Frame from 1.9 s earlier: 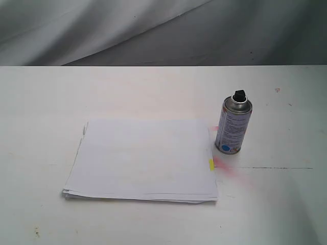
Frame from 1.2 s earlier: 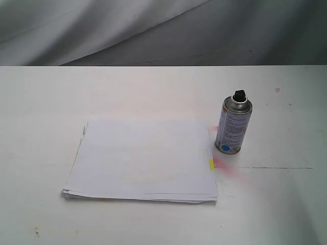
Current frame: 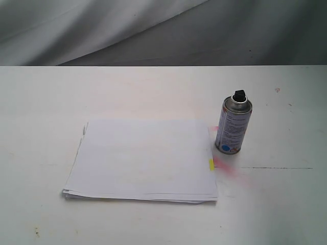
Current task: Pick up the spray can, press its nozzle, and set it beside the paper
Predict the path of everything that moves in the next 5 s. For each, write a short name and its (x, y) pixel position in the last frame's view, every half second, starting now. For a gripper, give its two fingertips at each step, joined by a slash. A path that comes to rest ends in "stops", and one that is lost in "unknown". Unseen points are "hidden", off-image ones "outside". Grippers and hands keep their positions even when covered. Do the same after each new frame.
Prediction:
robot's right gripper: outside (252, 101)/(252, 101) (246, 140)/(246, 140) (246, 142)/(246, 142) (239, 140)/(264, 136) (231, 141)/(273, 135) (216, 136)/(255, 131) (210, 119)/(246, 117) (206, 119)/(241, 117) (213, 119)/(238, 118) (212, 119)/(238, 118)

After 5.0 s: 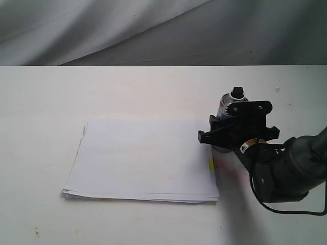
spray can with black nozzle: (230, 121) (224, 101) (211, 92) (190, 98) (180, 108) stops
robot's left gripper: outside outside outside outside outside outside outside outside outside (60, 35)/(60, 35) (84, 82)/(84, 82)
robot's right gripper: (212, 119)/(237, 118) (208, 112)/(231, 100) (205, 99)/(216, 71) (186, 110)/(188, 80) (181, 120)/(181, 92) stops

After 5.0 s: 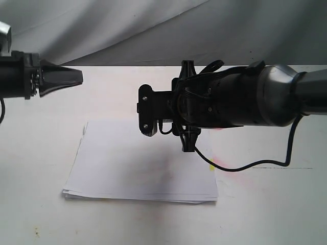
robot's left gripper: (83, 78)/(83, 78) (104, 108)/(104, 108) (126, 98)/(126, 98) (135, 106)/(135, 106) (134, 104)/(134, 104) (134, 103)/(134, 103) (139, 104)/(139, 104) (146, 111)/(146, 111) stops

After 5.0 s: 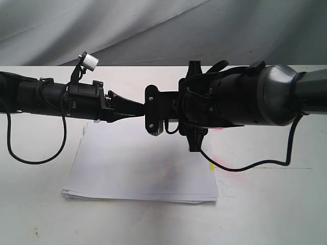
spray can with black nozzle: hidden (177, 109) (174, 103) (171, 94) (229, 33) (250, 37) (244, 70) (238, 100) (237, 109) (237, 113) (237, 117)
robot's left gripper: (146, 110)/(146, 110) (138, 105)/(138, 105) (97, 89)/(97, 89) (95, 83)/(95, 83) (93, 80)/(93, 80) (93, 80)/(93, 80) (93, 82)/(93, 82) (91, 88)/(91, 88) stops
robot's right gripper: (187, 120)/(187, 92) (182, 121)/(182, 93) (179, 121)/(179, 93) (170, 113)/(176, 84) (202, 47)/(231, 27) (231, 29)/(265, 23) (226, 75)/(254, 69) (216, 101)/(240, 97) (217, 111)/(241, 105) (218, 116)/(241, 110) (218, 121)/(242, 115)

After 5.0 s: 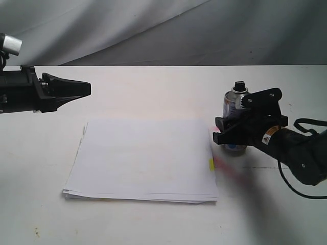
robot's left gripper: (91, 88)/(91, 88) (91, 88)/(91, 88) (91, 88)/(91, 88) (91, 88)/(91, 88) (71, 42)/(71, 42) outside outside outside outside stops
robot's right gripper: (218, 121)/(242, 115) (219, 121)/(242, 115) (216, 121)/(244, 111) (217, 103)/(248, 93) (250, 28)/(295, 14) outside outside outside outside outside outside

